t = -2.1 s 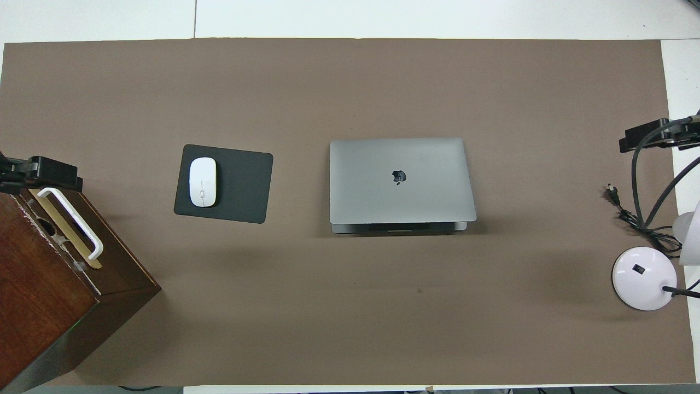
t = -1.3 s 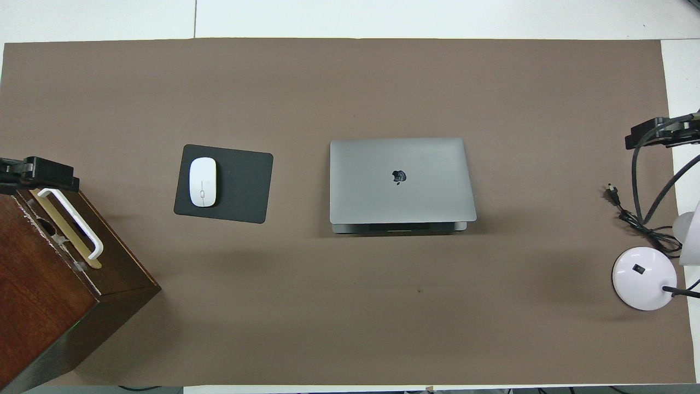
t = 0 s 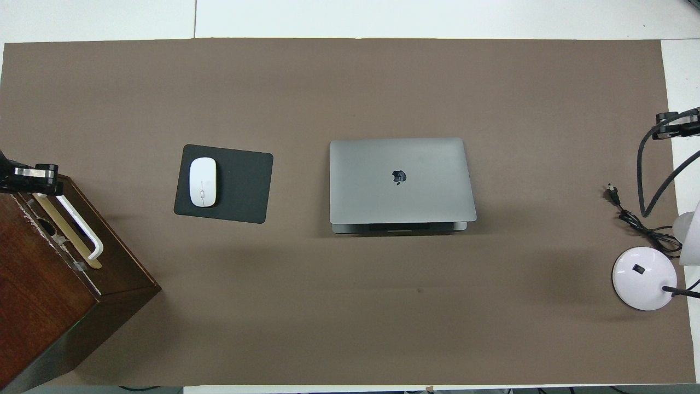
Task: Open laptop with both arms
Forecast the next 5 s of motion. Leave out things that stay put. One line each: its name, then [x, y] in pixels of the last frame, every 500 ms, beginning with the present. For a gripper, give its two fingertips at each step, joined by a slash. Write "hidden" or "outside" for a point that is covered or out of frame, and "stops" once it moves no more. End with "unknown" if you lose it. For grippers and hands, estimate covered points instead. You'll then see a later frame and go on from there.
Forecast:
robot's left gripper: [56, 188]/[56, 188] [100, 187]/[99, 187] [157, 199]/[156, 199] [208, 224]/[208, 224] [245, 227]/[244, 227] [269, 234]/[269, 234] [303, 235]/[302, 234] [322, 239]/[322, 238] [326, 239]/[326, 239] [333, 230]/[333, 230] [337, 222]/[336, 222]
robot's right gripper: [659, 132]/[658, 132] [657, 132]/[657, 132] [646, 128]/[646, 128] [633, 123]/[633, 123] [592, 137]/[588, 137] [578, 149]/[546, 143] [549, 165]/[516, 152] [514, 177]/[488, 156] [495, 186]/[468, 164] [498, 217]/[470, 200] [512, 238]/[482, 226]

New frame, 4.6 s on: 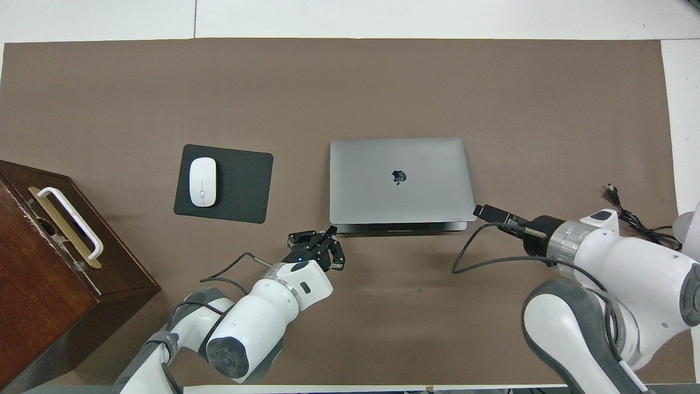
robot's left gripper: [335, 228]/[334, 228] [337, 219]/[337, 219] [334, 215]/[333, 214] [338, 213]/[337, 213] stops
robot's right gripper: [505, 224]/[475, 209] [513, 239]/[483, 227] [493, 236]/[464, 223] [454, 247]/[423, 236] [448, 247]/[417, 236] [443, 240]/[412, 228] [438, 232]/[407, 220] [437, 229]/[406, 216] [435, 229]/[405, 216] [431, 221]/[400, 208] [423, 211]/[392, 198]

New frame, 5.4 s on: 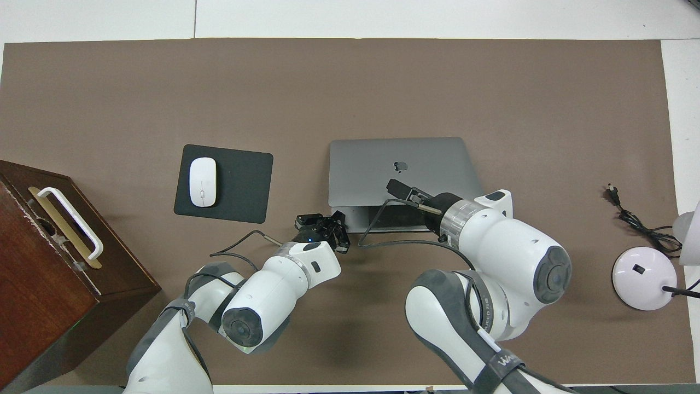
silver laptop: [402, 185] [402, 185] [402, 184] [401, 183] [401, 179] [401, 171] stops
robot's left gripper: [339, 213]/[339, 212] [339, 213]/[339, 212] [339, 213]/[339, 212] [339, 213]/[339, 212] [339, 213]/[339, 212] [339, 213]/[339, 212] [339, 213]/[339, 212] [343, 212]/[342, 212] [350, 206]/[350, 206] [344, 209]/[343, 209] [325, 220]/[325, 220]
robot's right gripper: [421, 199]/[391, 184] [421, 188]/[390, 172] [427, 167]/[394, 151] [436, 145]/[401, 130] [444, 129]/[408, 115] [457, 116]/[420, 102] [458, 113]/[421, 99] [478, 111]/[438, 99] [541, 121]/[491, 117] [672, 151]/[616, 155] [679, 162]/[625, 164]

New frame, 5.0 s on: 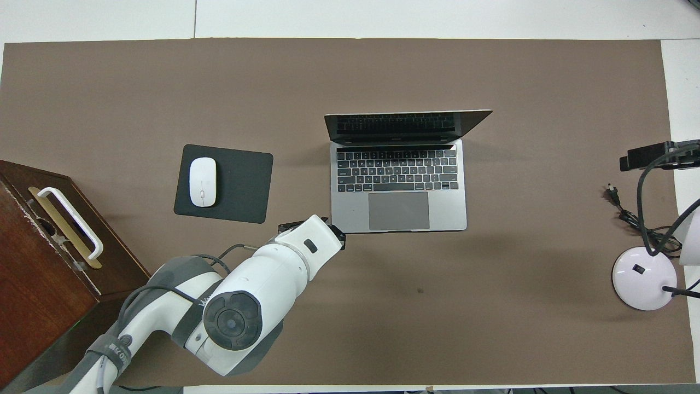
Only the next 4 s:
robot's left gripper: [326, 220]/[325, 220] [286, 223]/[286, 223] [216, 214]/[216, 214] [140, 203]/[130, 201] [79, 199]/[20, 193] [42, 194]/outside [42, 171]/outside [67, 163]/[9, 163] [63, 163]/[4, 165]
robot's right gripper: [680, 162]/[625, 164] [671, 167]/[618, 168] stops

